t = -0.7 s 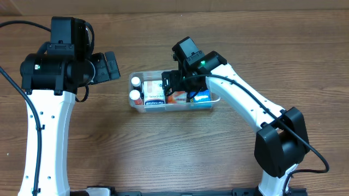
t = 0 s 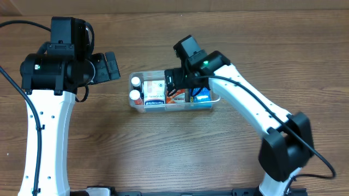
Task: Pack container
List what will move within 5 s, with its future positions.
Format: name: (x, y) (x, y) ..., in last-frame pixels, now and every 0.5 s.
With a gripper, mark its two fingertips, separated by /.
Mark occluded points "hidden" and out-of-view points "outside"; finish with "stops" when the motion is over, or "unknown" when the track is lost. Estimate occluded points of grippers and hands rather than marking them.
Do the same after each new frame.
robot's left gripper: (81, 76)/(114, 68) (85, 76)/(117, 68) (89, 85)/(120, 78) (90, 107)/(120, 100) (77, 122)/(109, 115) (78, 129)/(109, 121) stops
robot's right gripper: (169, 84)/(195, 80) (220, 46)/(251, 49) (245, 61)/(275, 70) (250, 86)/(278, 97) (251, 109)/(277, 119) (249, 110)/(275, 120) (250, 110)/(276, 119) (245, 112)/(272, 111) (241, 115)/(270, 108) stops

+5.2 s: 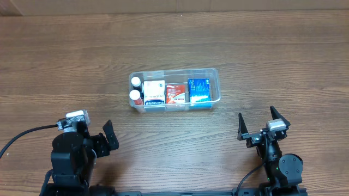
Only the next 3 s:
robot's left gripper: (78, 130)/(110, 122) (85, 138)/(115, 133) (92, 114)/(123, 116) stops

